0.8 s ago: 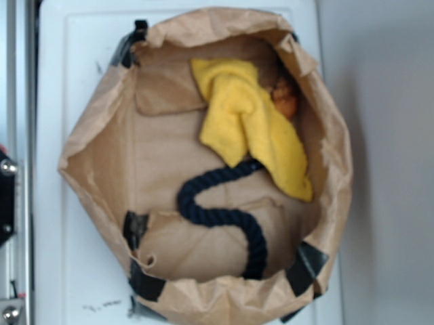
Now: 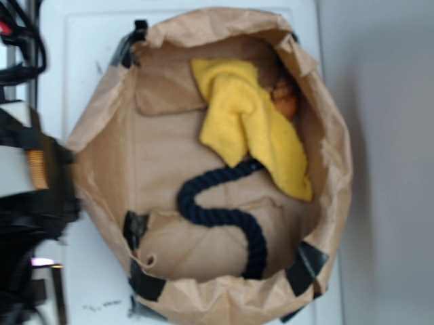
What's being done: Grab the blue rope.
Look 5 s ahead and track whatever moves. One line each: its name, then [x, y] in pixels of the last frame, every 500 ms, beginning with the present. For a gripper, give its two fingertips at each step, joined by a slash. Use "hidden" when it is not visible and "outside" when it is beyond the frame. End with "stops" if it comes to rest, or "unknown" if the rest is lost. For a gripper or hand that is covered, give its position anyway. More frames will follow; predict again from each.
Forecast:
black robot gripper: [44, 159]/[44, 213] [174, 137]/[174, 191] [208, 130]/[208, 184] [233, 126]/[231, 180] [220, 179]/[217, 230] [197, 194]/[193, 243] [215, 211]/[212, 258] [240, 219]/[236, 262] [252, 227]/[248, 256] [245, 221]/[243, 239] [239, 209]/[237, 227]

